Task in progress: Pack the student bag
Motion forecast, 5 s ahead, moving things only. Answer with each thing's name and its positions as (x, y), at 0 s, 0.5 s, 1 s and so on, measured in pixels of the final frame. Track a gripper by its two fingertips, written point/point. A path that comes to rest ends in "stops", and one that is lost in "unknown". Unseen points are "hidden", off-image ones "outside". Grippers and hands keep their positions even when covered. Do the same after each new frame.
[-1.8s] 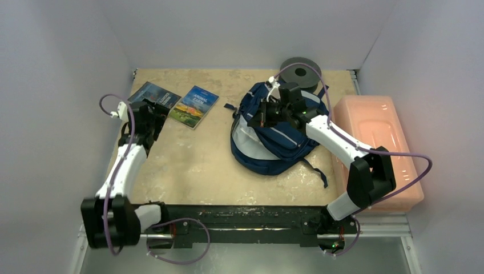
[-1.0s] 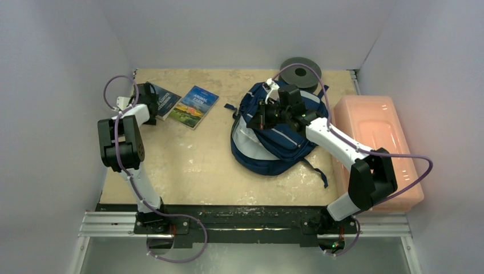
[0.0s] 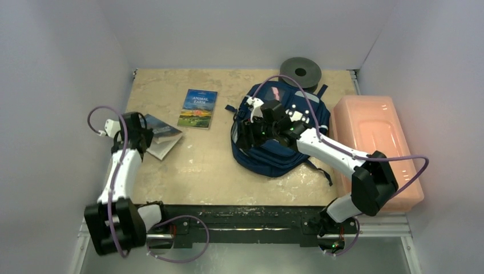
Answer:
navy blue backpack: (281, 129) (281, 129) (281, 129) (281, 129) (281, 129) (281, 128) (281, 127) (281, 125) (281, 123) (281, 120) (281, 118)
dark Nineteen Eighty-Four book: (158, 135) (183, 152) (200, 163) (200, 163) (199, 162) (203, 162) (206, 163) (207, 162) (212, 160) (216, 158) (216, 160)
robot's left gripper: (149, 135)/(150, 134) (170, 147)/(171, 146) (181, 149)/(182, 147) (181, 171)/(194, 157) (183, 169)/(187, 165) (189, 157)/(190, 156) (197, 155)/(197, 155) (185, 174)/(200, 159) (201, 160)/(205, 156) (206, 165)/(210, 162) (204, 157)/(205, 157)
robot's right gripper: (236, 145)/(246, 140) (207, 130)/(220, 135) (207, 145)/(220, 153) (207, 162)/(222, 164) (205, 165)/(216, 166) (209, 159)/(223, 162) (219, 174)/(232, 181) (212, 170)/(225, 176) (209, 168)/(222, 174) (210, 168)/(222, 174) (231, 163)/(244, 168)

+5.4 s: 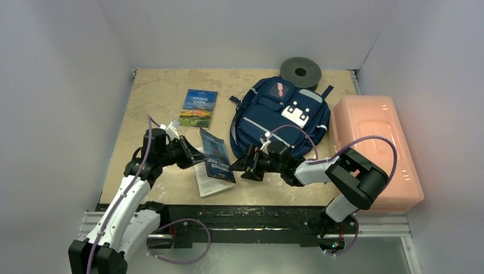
dark Nineteen Eighty-Four book: (216, 164) (214, 164) (201, 124) (208, 89) (209, 89) (207, 94) (210, 105) (171, 127) (182, 152) (199, 155) (222, 152)
robot's left gripper: (207, 157)/(208, 157) (206, 155)/(207, 155) (169, 162)/(187, 152) (196, 131)/(200, 123) (215, 124)/(213, 113) (212, 117)/(210, 109) (204, 114)/(204, 112) (168, 136)/(171, 134) (179, 157)/(182, 156) (187, 160)/(190, 159) (214, 152)/(215, 150)
robot's right gripper: (229, 168)/(240, 176) (222, 168)/(224, 173) (215, 154)/(216, 155) (222, 103)/(222, 104) (218, 100)/(218, 101) (216, 108)/(216, 109) (223, 112)/(228, 124) (250, 148)/(267, 136) (258, 161)/(265, 147) (263, 147)/(264, 147) (270, 131)/(271, 131)

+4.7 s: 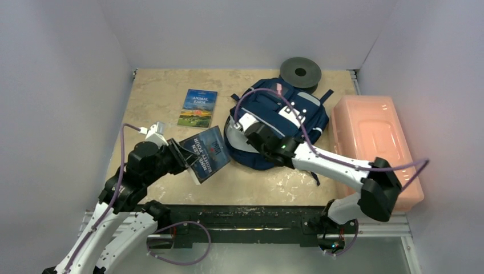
dark Nineteen Eighty-Four book: (204, 154) (231, 150) (248, 141) (265, 130) (271, 126) (271, 126) hidden hidden hidden hidden hidden
robot's left gripper: (197, 156)/(199, 155) (226, 151)/(227, 149) (239, 131)/(239, 129) (263, 122)/(264, 120) (254, 138)/(265, 122) (181, 135)/(199, 121) (169, 120)/(185, 109) (174, 113)/(190, 104) (181, 116)/(196, 105) (185, 118)/(195, 105) (199, 109)/(204, 99)
robot's right gripper: (266, 140)/(266, 140) (271, 129)/(271, 129) (269, 126)/(269, 126) (268, 120)/(268, 120) (269, 119)/(269, 119) (253, 133)/(266, 128) (203, 106)/(220, 102) (197, 109)/(209, 108) (202, 114)/(215, 113) (206, 113)/(214, 114) (203, 116)/(209, 117)

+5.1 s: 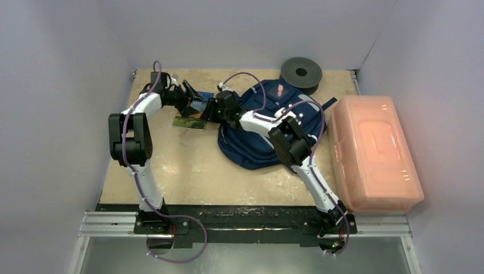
robot's left gripper: (199, 111)/(206, 101) (170, 111)/(184, 100) (188, 116)/(197, 104) (184, 115)/(196, 103) (171, 115)/(183, 103) (177, 116)/(186, 101) (178, 115)/(186, 101) (175, 118)/(185, 103) (169, 131)/(176, 112) (184, 128)/(180, 110) (185, 130)/(177, 114)
robot's right gripper: (201, 118)/(208, 119) (201, 118)/(208, 119) (201, 118)/(207, 119) (203, 120)/(211, 122) (203, 115)/(211, 119) (204, 116)/(208, 119) (202, 113)/(204, 115) (202, 115)/(202, 115) (202, 104)/(202, 104) (204, 100)/(204, 100) (205, 105)/(205, 105)

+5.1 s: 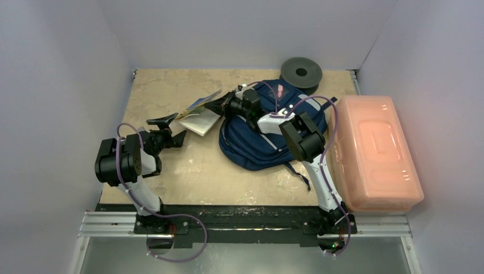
colourful Animal Farm book: (200, 115) (200, 115) (203, 116) (202, 122) (199, 132) (209, 147) (224, 152) (239, 146) (255, 128) (266, 125) (267, 128)
robot's left gripper: (185, 130)/(177, 114) (185, 116)/(181, 102) (186, 115)/(186, 114) (185, 116)/(185, 115) (181, 126)/(182, 125) (188, 139)/(189, 139) (201, 149)/(201, 148) (218, 139)/(218, 138) (236, 124)/(236, 123) (250, 127)/(256, 116) (212, 132)/(219, 121)
robot's right gripper: (205, 105)/(205, 105) (207, 104)/(207, 104) (208, 109)/(214, 117) (230, 157)/(243, 138) (253, 161)/(260, 146) (260, 144)/(260, 143) (261, 133)/(262, 133) (263, 123)/(263, 123) (264, 123)/(264, 123) (267, 125)/(267, 125) (249, 146)/(256, 142)

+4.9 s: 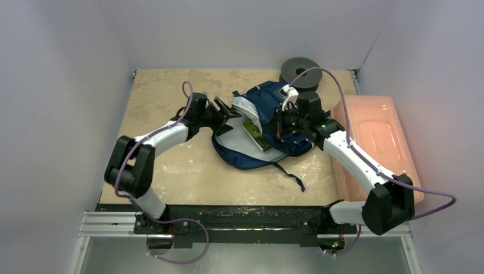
navy blue backpack: (267, 125) (267, 126) (264, 127) (236, 129) stops
robot's left gripper: (233, 127)/(240, 116) (209, 122)/(220, 113) (224, 135)/(224, 134) (238, 171)/(242, 168) (202, 148)/(217, 140) (192, 156)/(203, 142) (193, 153)/(204, 142) (192, 155)/(203, 144) (191, 157)/(203, 145) (191, 158)/(203, 146) (199, 150)/(205, 144)
robot's right gripper: (264, 129)/(264, 129) (263, 150)/(279, 151) (273, 137)/(287, 142) (253, 114)/(269, 115) (240, 152)/(258, 149) (199, 173)/(216, 176) (211, 165)/(218, 169) (209, 158)/(217, 163) (213, 159)/(214, 159) (210, 156)/(217, 160) (214, 157)/(215, 157)

